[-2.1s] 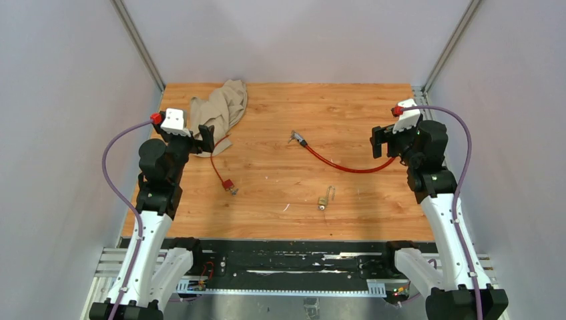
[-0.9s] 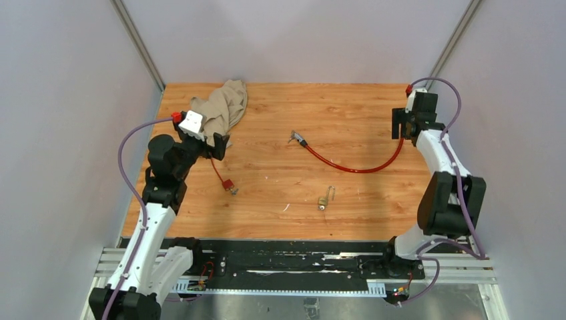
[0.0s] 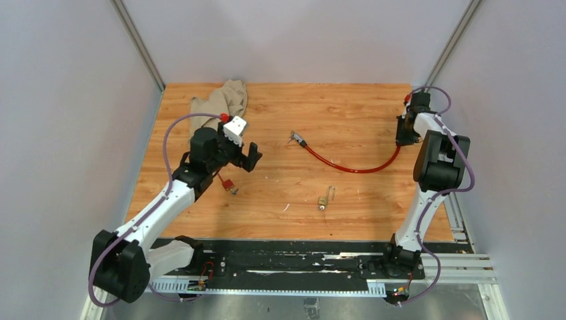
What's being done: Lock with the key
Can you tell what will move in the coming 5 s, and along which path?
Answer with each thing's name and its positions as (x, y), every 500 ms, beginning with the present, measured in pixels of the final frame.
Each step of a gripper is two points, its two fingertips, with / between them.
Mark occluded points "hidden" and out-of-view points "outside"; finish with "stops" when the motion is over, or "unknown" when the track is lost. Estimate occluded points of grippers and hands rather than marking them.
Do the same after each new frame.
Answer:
red cable lock: (352, 159) (343, 167) (337, 171) (330, 168) (322, 165) (316, 166) (311, 166) (314, 165) stops
left gripper: (261, 155)/(253, 143) (284, 157)/(278, 147) (294, 160)/(289, 155) (284, 158)/(280, 156) (275, 156)/(270, 156) (276, 156)/(270, 156) (277, 156)/(271, 156) (273, 159)/(266, 157) (264, 163)/(257, 159) (266, 165)/(258, 164) (277, 166)/(265, 168)
right gripper: (397, 144)/(402, 145) (387, 148)/(392, 150) (380, 148)/(385, 151) (372, 144)/(377, 147) (363, 141)/(368, 144) (350, 138)/(354, 142) (340, 135)/(345, 138) (350, 134)/(354, 138) (357, 134)/(361, 138) stops

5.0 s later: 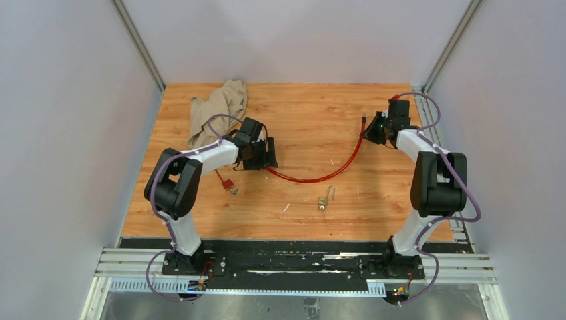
red cable lock: (317, 165) (314, 167) (309, 168) (295, 172) (288, 176) (284, 177) (282, 176) (283, 174) (287, 173) (294, 177) (296, 178)
left gripper: (277, 166)/(265, 168) (274, 164)/(268, 165) (272, 159)/(267, 158) (274, 157)/(269, 157) (273, 156)/(268, 156) (271, 157)/(265, 156) (269, 156)/(263, 154) (269, 152)/(263, 150) (269, 150)/(262, 147) (268, 149)/(261, 146) (267, 146)/(260, 144)
right gripper: (361, 135)/(365, 139) (354, 139)/(359, 142) (342, 145)/(347, 148) (317, 152)/(322, 155) (306, 159)/(310, 162) (303, 163)/(307, 166) (303, 164)/(307, 166) (305, 164)/(310, 166) (314, 164)/(319, 164) (326, 160)/(333, 158) (334, 160)/(344, 157)

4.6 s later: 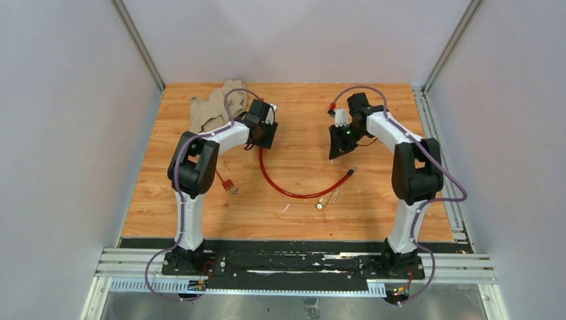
left gripper: (268, 149)/(261, 146) (266, 145)/(259, 143) (266, 142)/(260, 140) (266, 141)/(260, 139) (266, 141)/(260, 139) (266, 141)/(260, 140) (266, 141)/(260, 140) (266, 142)/(260, 140) (270, 144)/(263, 143) (275, 146)/(269, 145) (282, 148)/(277, 147)
right gripper: (330, 159)/(337, 156) (336, 160)/(347, 157) (343, 170)/(353, 169) (345, 176)/(355, 176) (343, 178)/(355, 179) (341, 172)/(351, 175) (339, 171)/(350, 174) (340, 172)/(347, 174) (335, 163)/(341, 165) (323, 156)/(328, 157) (302, 157)/(306, 159)

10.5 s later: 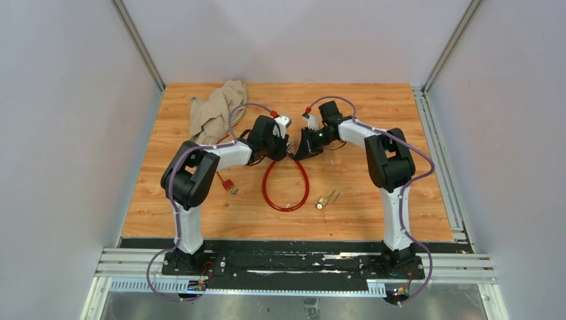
red cable lock: (286, 182) (288, 183) (290, 185) (292, 185) (299, 188) (302, 191) stops
brass padlock: (326, 201) (326, 201) (326, 201) (326, 201) (334, 208) (339, 212) stops
right gripper: (294, 157)/(298, 160) (294, 159)/(299, 161) (297, 162)/(303, 164) (302, 163)/(312, 164) (304, 143)/(315, 143) (300, 136)/(309, 136) (297, 140)/(304, 139) (297, 141)/(303, 140) (297, 139)/(301, 140) (294, 137)/(297, 139) (291, 139)/(294, 141)

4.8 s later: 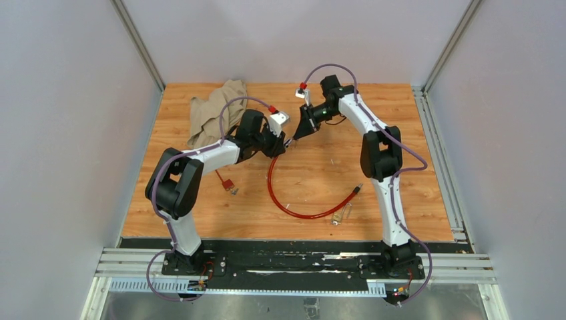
left gripper: (284, 152)/(279, 150) (280, 151)/(275, 149) (280, 150)/(275, 149) (280, 150)/(275, 149) (280, 150)/(275, 149) (280, 150)/(275, 149) (280, 151)/(275, 148) (277, 152)/(276, 147) (273, 155)/(277, 144) (280, 157)/(281, 136) (284, 163)/(282, 139)

